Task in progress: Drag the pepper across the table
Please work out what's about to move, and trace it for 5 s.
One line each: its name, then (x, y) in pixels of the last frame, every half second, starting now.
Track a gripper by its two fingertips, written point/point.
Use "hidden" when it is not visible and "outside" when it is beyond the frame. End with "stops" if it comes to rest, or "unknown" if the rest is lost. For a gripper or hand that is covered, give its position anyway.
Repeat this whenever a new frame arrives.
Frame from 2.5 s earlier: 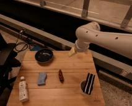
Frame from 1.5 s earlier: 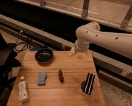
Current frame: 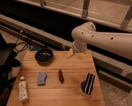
robot's right gripper: (69, 58)/(83, 54) (68, 60)/(82, 55) (66, 61)/(80, 55) (65, 60)/(78, 54) (62, 67)/(75, 64) (61, 69)/(73, 66) (58, 70)/(70, 65) (57, 70)/(69, 65) (55, 71)/(68, 66) (56, 75)/(69, 70) (56, 78)/(68, 74)

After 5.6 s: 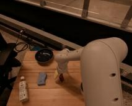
dark red pepper: (61, 77) (61, 76) (61, 76) (59, 75) (58, 74) (54, 73) (48, 74) (42, 75) (37, 75) (37, 76) (37, 77)
robot's right gripper: (56, 79)/(68, 75) (56, 79)/(68, 75) (57, 79)/(66, 76) (60, 78)/(63, 77) (58, 77)/(59, 76) (53, 77)/(55, 76) (48, 77)/(49, 76) (42, 79)/(43, 78) (38, 80)/(39, 79) (37, 80)/(39, 79) (37, 81)/(39, 80)

